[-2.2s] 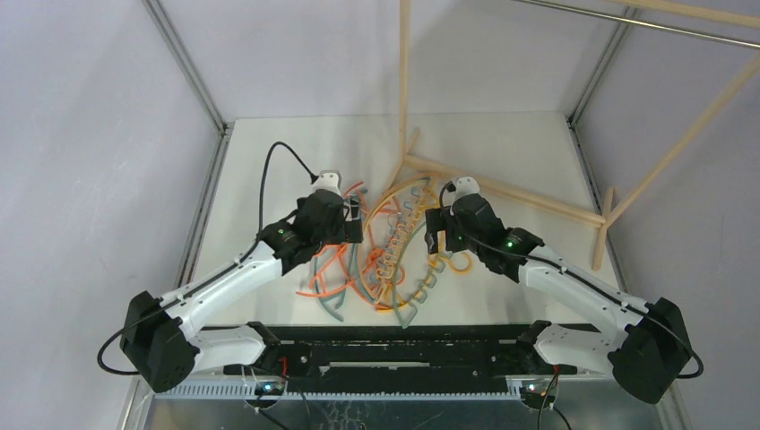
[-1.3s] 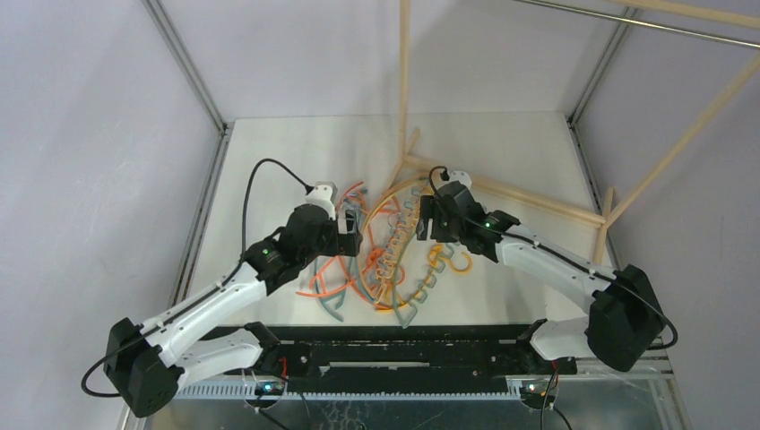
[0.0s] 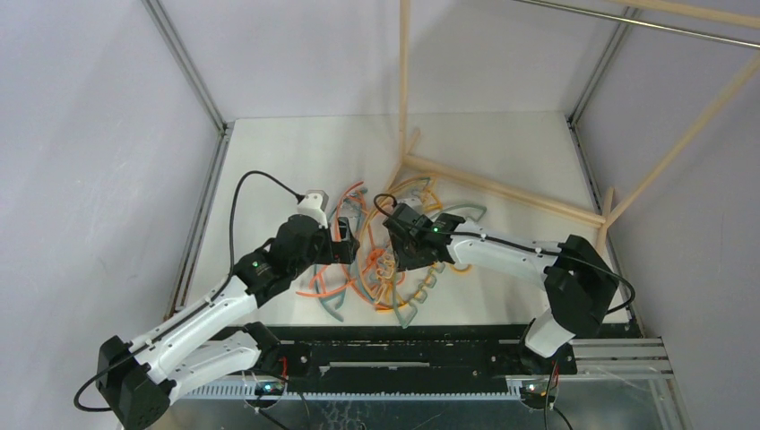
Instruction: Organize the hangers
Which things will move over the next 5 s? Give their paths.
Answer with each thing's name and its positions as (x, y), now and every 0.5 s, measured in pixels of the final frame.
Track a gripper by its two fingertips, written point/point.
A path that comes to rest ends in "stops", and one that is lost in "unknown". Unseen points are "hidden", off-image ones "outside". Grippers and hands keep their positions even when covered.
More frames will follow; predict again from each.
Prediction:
green wavy hanger: (427, 259) (427, 259) (429, 258) (437, 247) (451, 233) (542, 158) (566, 99) (556, 83) (554, 81) stops
robot's left gripper: (326, 241)/(358, 243) (325, 244)/(356, 246) (320, 248)/(352, 250) (317, 253)/(348, 255) (317, 250)/(350, 252) (341, 220)/(373, 224) (351, 208)/(383, 215) (351, 208)/(383, 216) (351, 209)/(383, 217) (345, 218)/(377, 226) (345, 219)/(377, 227)
robot's right gripper: (400, 266)/(413, 263) (390, 281)/(404, 277) (393, 282)/(403, 279) (401, 280)/(401, 280) (426, 266)/(426, 266) (503, 191)/(503, 191) (508, 120)/(508, 120) (508, 112)/(508, 112) (510, 110)/(510, 110) (516, 105)/(516, 105) (496, 127)/(496, 127)

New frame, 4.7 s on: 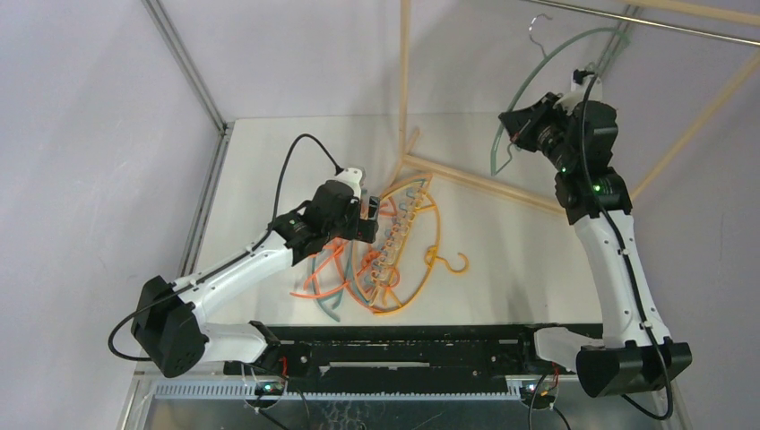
green wavy hanger: (551, 86) (548, 80) (545, 74) (538, 71) (549, 66) (544, 62) (540, 69) (537, 78) (530, 92) stops
robot's left gripper: (345, 218)/(377, 226) (346, 220)/(377, 228) (345, 220)/(377, 228) (348, 222)/(380, 231) (351, 220)/(382, 228) (350, 219)/(381, 227) (351, 217)/(382, 225) (340, 212)/(371, 215) (298, 222)/(329, 215) (278, 230)/(308, 218) (277, 242)/(307, 230)
robot's right gripper: (504, 115)/(504, 115) (499, 118)/(499, 118) (498, 108)/(498, 108) (492, 111)/(492, 111) (505, 99)/(505, 99) (503, 105)/(513, 109) (493, 140)/(520, 145) (463, 211)/(490, 205) (392, 228)/(413, 220) (345, 244)/(360, 239) (345, 256)/(358, 252)

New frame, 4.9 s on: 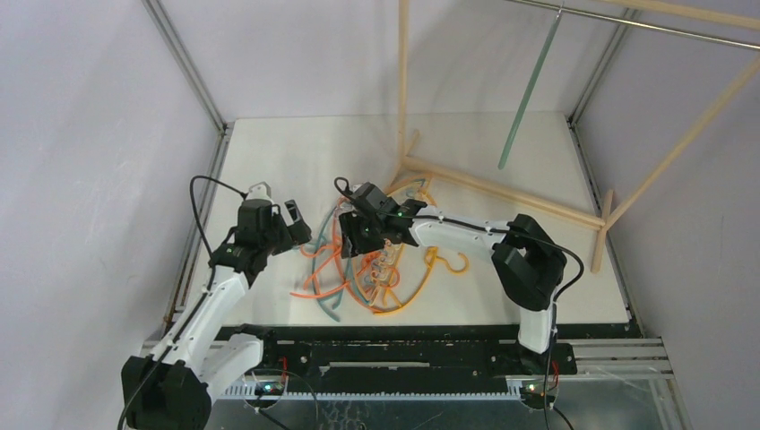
green wavy hanger: (531, 88) (527, 95) (534, 86) (534, 86) (537, 81) (541, 73) (545, 65) (537, 76) (537, 88) (535, 96) (535, 96)
orange wavy hanger: (386, 238) (386, 238) (366, 222) (408, 148) (441, 101) (466, 75) (491, 49) (491, 49) (486, 51) (481, 53) (480, 53)
robot's right gripper: (344, 255)/(357, 251) (353, 261)/(358, 259) (360, 251)/(360, 251) (385, 195)/(385, 195) (397, 100)/(397, 100) (429, 74)/(429, 74) (438, 79)/(438, 79) (424, 101)/(446, 107) (402, 162)/(428, 157) (365, 267)/(380, 257) (351, 270)/(363, 263)

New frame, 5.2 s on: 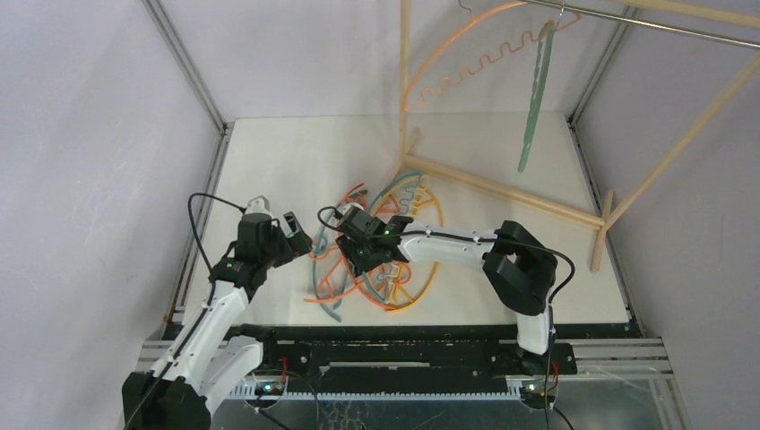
blue wavy hanger: (386, 233) (386, 233) (371, 237) (381, 252) (382, 251) (382, 248) (381, 244) (383, 195) (425, 155) (495, 143) (545, 156)
yellow wavy hanger: (392, 238) (392, 238) (383, 241) (385, 249) stops
robot's left gripper: (280, 253)/(309, 240) (280, 252)/(308, 239) (280, 251)/(308, 237) (280, 252)/(308, 238) (281, 252)/(308, 238) (281, 252)/(308, 238) (281, 252)/(308, 238) (281, 254)/(309, 240) (284, 246)/(312, 232) (288, 246)/(315, 233) (297, 240)/(325, 229)
robot's right gripper: (353, 271)/(365, 264) (361, 270)/(367, 267) (349, 265)/(354, 262) (366, 279)/(372, 275) (362, 276)/(373, 269) (364, 278)/(369, 275) (372, 271)/(372, 271) (371, 223)/(371, 223) (425, 183)/(425, 183) (450, 189)/(450, 189) (510, 188)/(510, 188)

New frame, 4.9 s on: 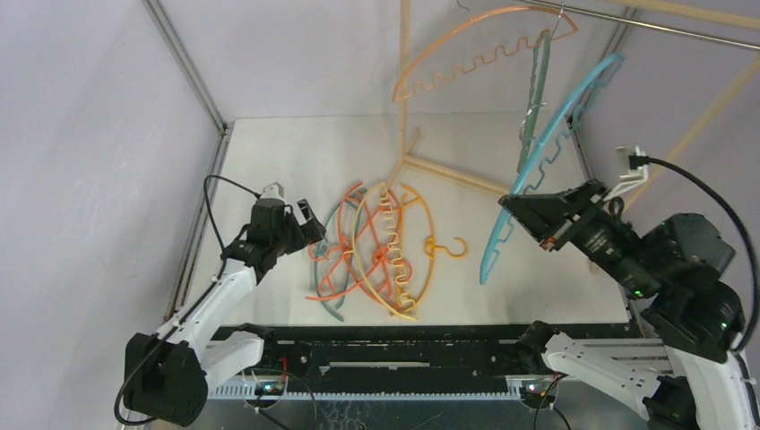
green wavy hanger: (534, 97) (534, 97) (534, 95) (533, 89) (511, 84) (529, 85) (521, 87) (524, 96) (533, 89) stops
blue wavy hanger: (545, 159) (545, 147) (543, 132) (549, 110) (517, 87) (561, 85) (541, 98) (537, 109) (548, 108) (565, 97) (578, 92)
robot's left gripper: (295, 241)/(323, 229) (298, 239)/(326, 227) (299, 233)/(327, 221) (300, 229)/(328, 218) (302, 230)/(330, 220) (302, 230)/(330, 220) (301, 226)/(330, 216) stops
robot's right gripper: (501, 194)/(501, 194) (501, 169)/(501, 169) (517, 138)/(517, 138) (529, 106)/(529, 106) (505, 81)/(505, 81) (534, 84)/(534, 84) (528, 88)/(528, 88) (531, 99)/(531, 99) (544, 91)/(544, 91) (570, 66)/(570, 66) (569, 75)/(569, 75)

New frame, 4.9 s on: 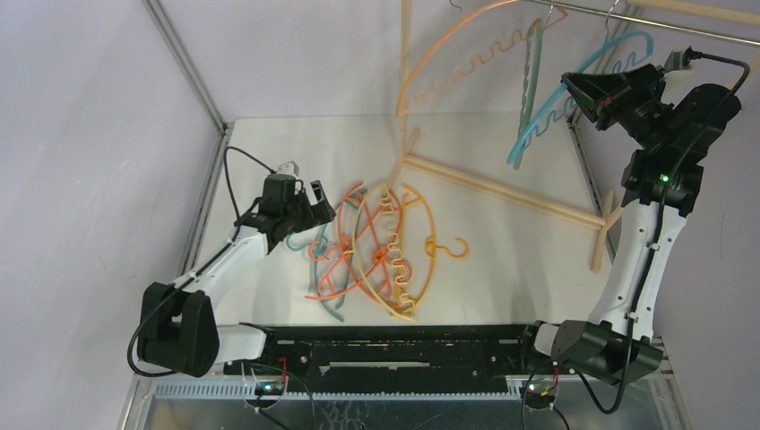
green wavy hanger: (531, 88) (523, 77) (494, 66) (458, 54) (458, 47) (465, 69) (470, 79) stops
orange wavy hanger: (475, 52) (466, 45) (452, 40) (428, 34) (425, 32) (428, 42) stops
blue wavy hanger: (577, 89) (561, 90) (509, 71) (466, 52) (472, 46) (484, 69) (487, 79) stops
robot's left gripper: (305, 222)/(333, 213) (301, 221)/(329, 212) (300, 221)/(328, 212) (291, 218)/(319, 207) (287, 219)/(315, 207) (287, 220)/(316, 208) (289, 218)/(317, 207) (290, 215)/(318, 204) (289, 218)/(317, 207) (285, 228)/(313, 216) (283, 230)/(311, 217)
robot's right gripper: (568, 76)/(568, 76) (566, 81)/(566, 81) (496, 74)/(496, 74) (443, 49)/(443, 49) (445, 79)/(448, 89) (468, 97)/(474, 111) (479, 137)/(489, 150) (442, 200)/(460, 202) (383, 270)/(400, 261) (365, 289)/(379, 280) (371, 292)/(372, 291)

